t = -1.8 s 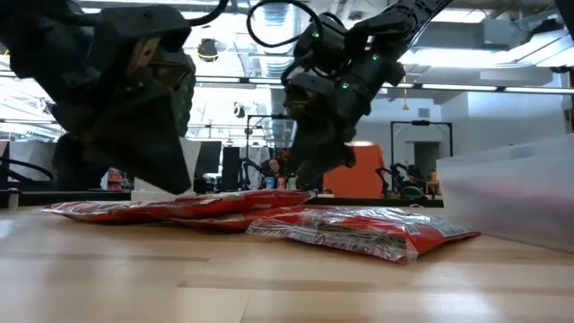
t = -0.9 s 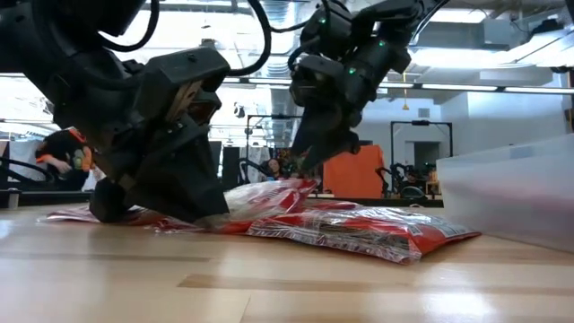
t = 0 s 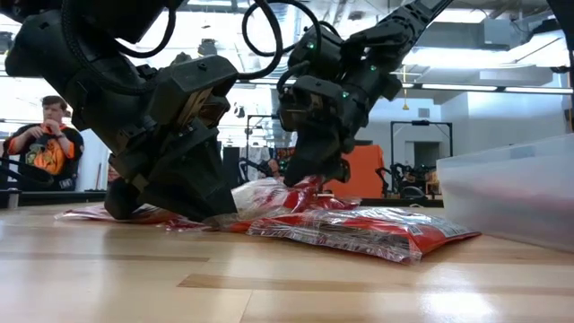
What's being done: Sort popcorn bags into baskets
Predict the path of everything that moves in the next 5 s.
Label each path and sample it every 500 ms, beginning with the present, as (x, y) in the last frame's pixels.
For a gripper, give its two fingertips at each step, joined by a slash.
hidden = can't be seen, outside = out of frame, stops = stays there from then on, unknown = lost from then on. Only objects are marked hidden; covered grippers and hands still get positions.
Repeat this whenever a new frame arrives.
red popcorn bag: (250, 204) (263, 165) (378, 107) (536, 93) (571, 119) (572, 124) hidden hidden hidden hidden hidden
red popcorn bag: (278, 216) (288, 214) (292, 214) (292, 214) (292, 214) (292, 214) (292, 214) (295, 213) (298, 212) stops
red popcorn bag: (138, 214) (148, 211) (152, 210) stops
robot's left gripper: (210, 260)/(210, 260) (212, 245)/(212, 245) (227, 152)/(227, 152) (226, 134)/(226, 134) (226, 134)/(226, 134) (228, 133)/(228, 133) (242, 135)/(242, 135) (264, 125)/(264, 125) (273, 187)/(273, 187) (255, 238)/(255, 238) (246, 246)/(246, 246)
robot's right gripper: (289, 182)/(295, 196) (293, 153)/(294, 156) (373, 86)/(373, 88) outside outside outside outside (509, 70)/(498, 90) (391, 127)/(396, 143) (354, 176)/(366, 189) (327, 198)/(338, 219)

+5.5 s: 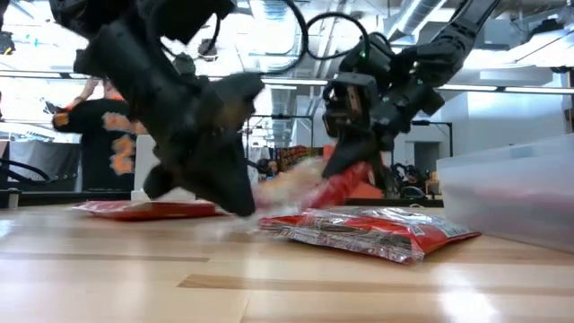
red popcorn bag: (301, 192) (463, 110) (534, 111) (545, 116) (531, 129) hidden hidden hidden hidden hidden hidden
red popcorn bag with printed back: (366, 232) (366, 232) (366, 232) (366, 232) (366, 232) (366, 232) (367, 232) (370, 223) (350, 220) (345, 220) (345, 215)
robot's left gripper: (255, 213)/(255, 213) (257, 85)/(258, 85) (251, 87)/(251, 87) (249, 89)/(249, 89) (271, 78)/(271, 78) (328, 153)/(328, 153) (302, 222)/(302, 222) (259, 249)/(259, 249) (255, 199)/(255, 199) (298, 191)/(298, 191) (270, 252)/(270, 252)
robot's right gripper: (325, 177)/(327, 180) (433, 87)/(432, 91) (552, 101)/(546, 107) outside/(557, 128) (539, 92)/(509, 125) (486, 77)/(471, 105) (435, 71)/(427, 95) (402, 129)/(405, 150) (375, 149)/(386, 166) (367, 140)/(379, 158) (369, 158)/(385, 175)

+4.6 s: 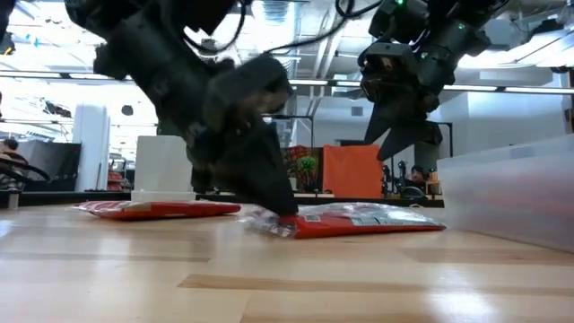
red popcorn bag with printed back: (345, 220) (345, 215) (347, 204) (367, 159) (428, 123) hidden hidden hidden (572, 133) hidden hidden
robot's left gripper: (296, 214)/(296, 214) (266, 254)/(266, 254) (264, 253)/(264, 253) (277, 230)/(277, 230) (273, 69)/(273, 69) (253, 80)/(253, 79) (244, 95)/(248, 85) (226, 111)/(231, 101) (165, 174)/(168, 170) (136, 213)/(137, 212) (127, 229)/(127, 229)
robot's right gripper: (367, 141)/(380, 159) (369, 168)/(385, 184) (358, 185)/(375, 209) (359, 185)/(360, 188) (435, 103)/(435, 106) outside outside outside outside (351, 62)/(350, 81) (258, 132)/(271, 154)

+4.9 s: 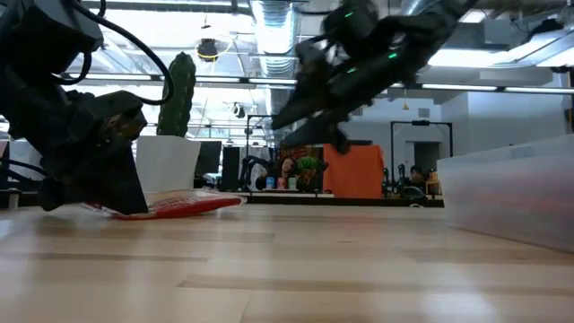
red popcorn bag: (163, 205) (162, 206) (164, 208) (168, 208) (167, 208) (167, 208) (168, 207) (168, 207) (168, 206) (287, 146) (407, 86)
robot's left gripper: (128, 228)/(128, 228) (125, 230)/(125, 230) (124, 231)/(124, 231) (124, 231)/(124, 231) (124, 232)/(124, 232) (124, 231)/(124, 231) (125, 230)/(125, 230) (125, 230)/(125, 230) (137, 224)/(137, 224) (164, 174)/(164, 174) outside
robot's right gripper: (274, 125)/(283, 144) (212, 163)/(229, 181) (196, 189)/(213, 206) (215, 171)/(227, 184) (205, 191)/(220, 205) (219, 174)/(230, 187) (212, 182)/(230, 199) (220, 190)/(237, 207) (210, 197)/(221, 208) (218, 181)/(218, 181) (318, 103)/(318, 103)

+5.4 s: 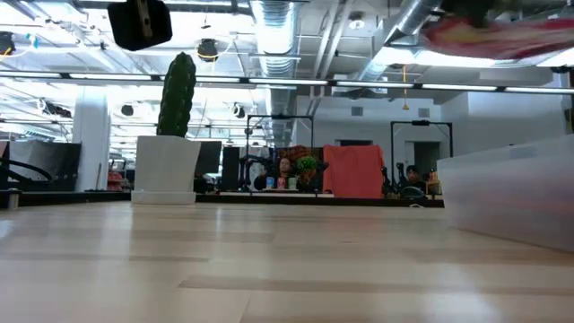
red popcorn bag: (502, 38) (531, 109) hidden hidden hidden hidden hidden hidden hidden hidden hidden
robot's left gripper: outside outside (224, 1)/(224, 0) outside outside (119, 2)/(119, 1) (127, 51)/(127, 51) (132, 68)/(132, 67) stops
robot's right gripper: (471, 32)/(471, 32) (551, 105)/(549, 106) (563, 113)/(534, 134) outside/(486, 33) outside outside (498, 8)/(463, 41) (496, 21)/(463, 52) (495, 48)/(463, 77) stops

